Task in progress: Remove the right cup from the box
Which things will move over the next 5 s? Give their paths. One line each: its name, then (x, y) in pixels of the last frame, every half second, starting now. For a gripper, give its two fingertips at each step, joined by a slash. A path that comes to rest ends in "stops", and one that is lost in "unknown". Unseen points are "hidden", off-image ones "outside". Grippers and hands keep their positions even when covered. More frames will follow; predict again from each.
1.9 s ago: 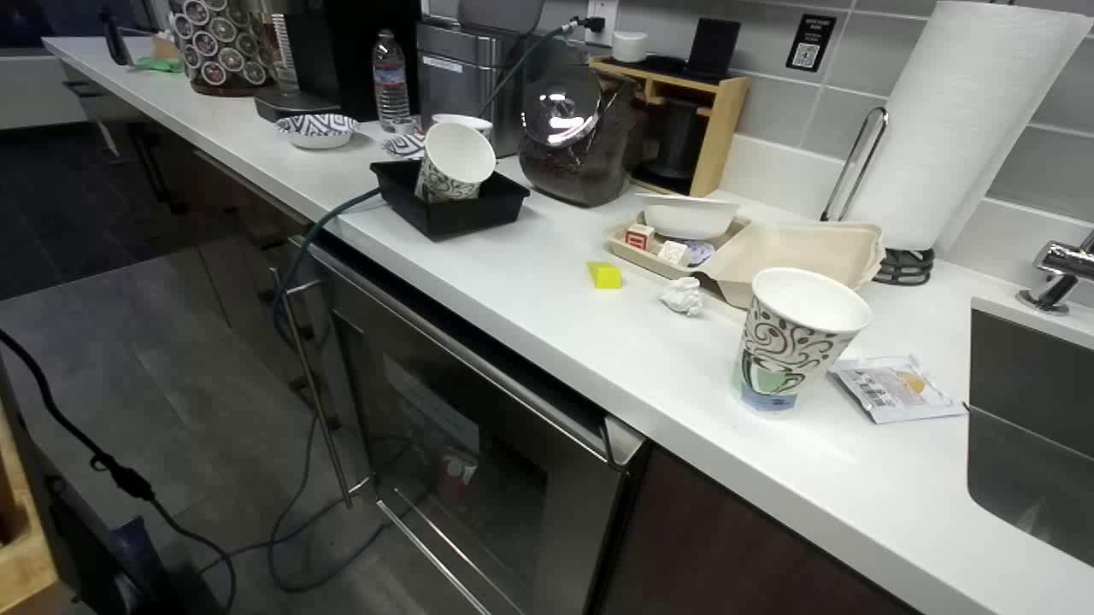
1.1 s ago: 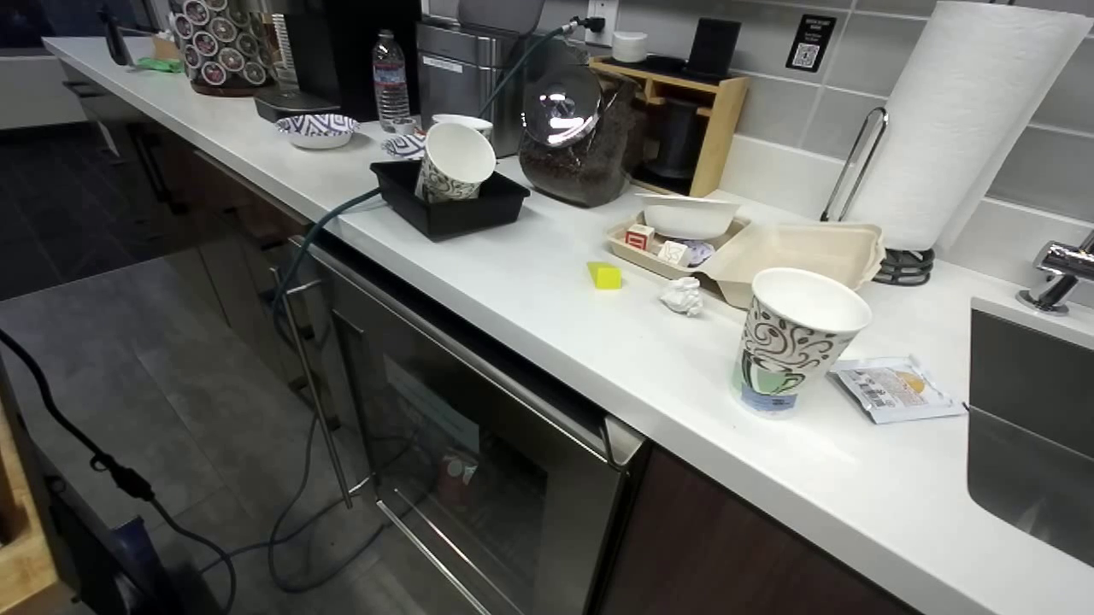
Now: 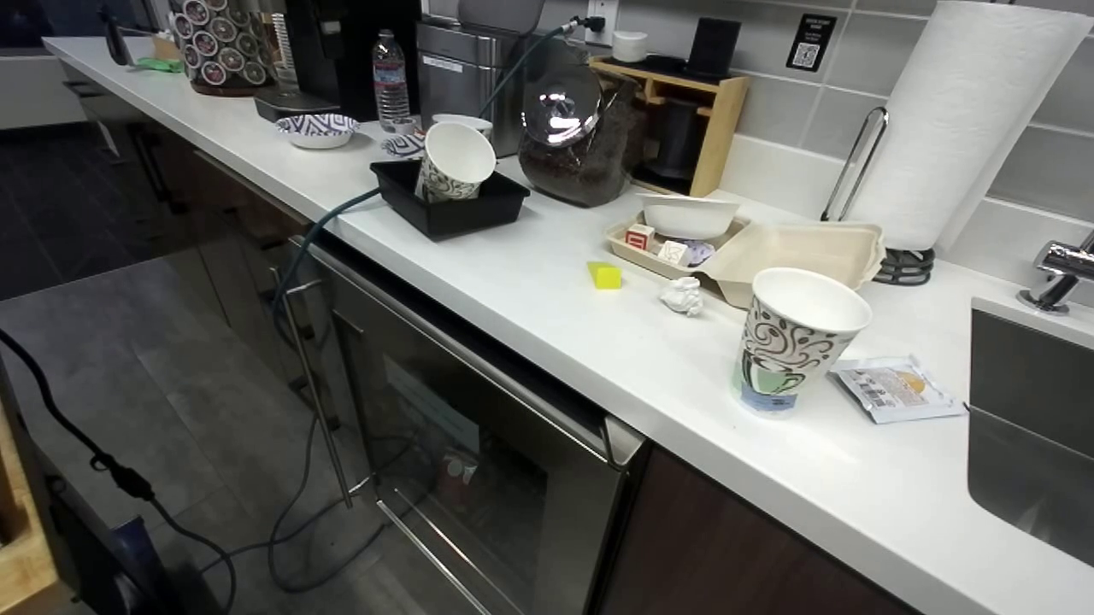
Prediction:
patterned paper cup: (451, 169) (451, 169) (451, 169) (451, 169) (452, 170) (462, 162) (471, 105) (412, 36) (324, 20) (270, 23) (182, 9)
gripper: (333, 59)/(303, 37) (390, 73)/(348, 35) (452, 110)/(410, 74) (464, 126)/(425, 89) (448, 159)/(425, 134) (445, 148)/(442, 145) (458, 97)/(456, 95) outside outside outside outside

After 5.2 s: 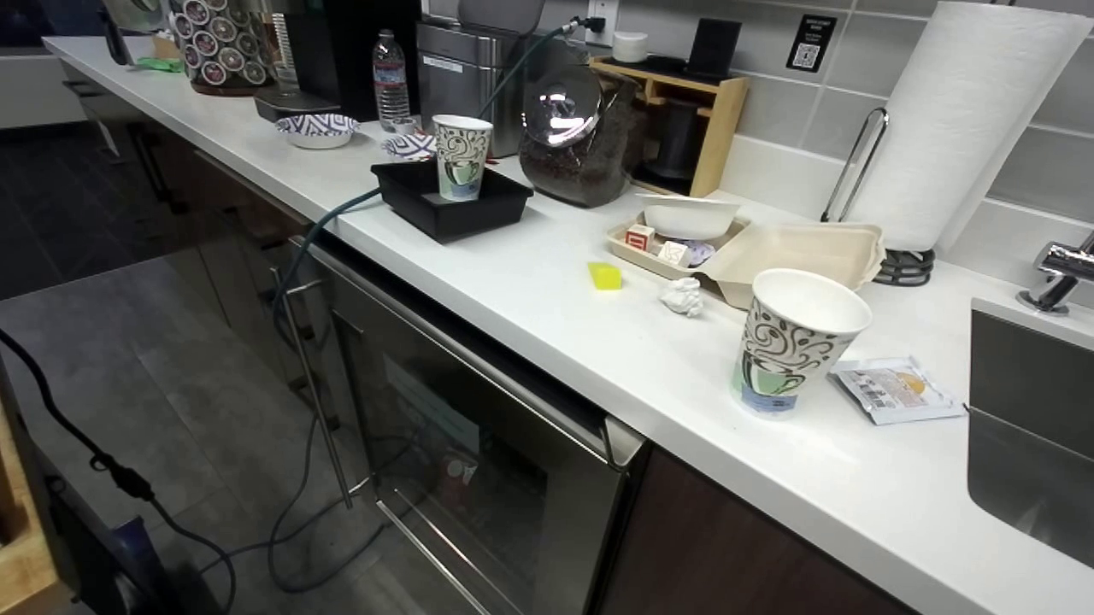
patterned paper cup: (139, 0) (119, 2) (108, 10) (144, 33) (174, 53) (177, 65) (183, 75) (188, 87) stops
gripper: outside outside outside (129, 16)/(128, 17) (159, 52)/(158, 52) (161, 52)/(159, 53) (169, 63)/(168, 64) (173, 80)/(170, 82) (189, 75)/(166, 84) (182, 38)/(137, 48) (188, 9)/(120, 6)

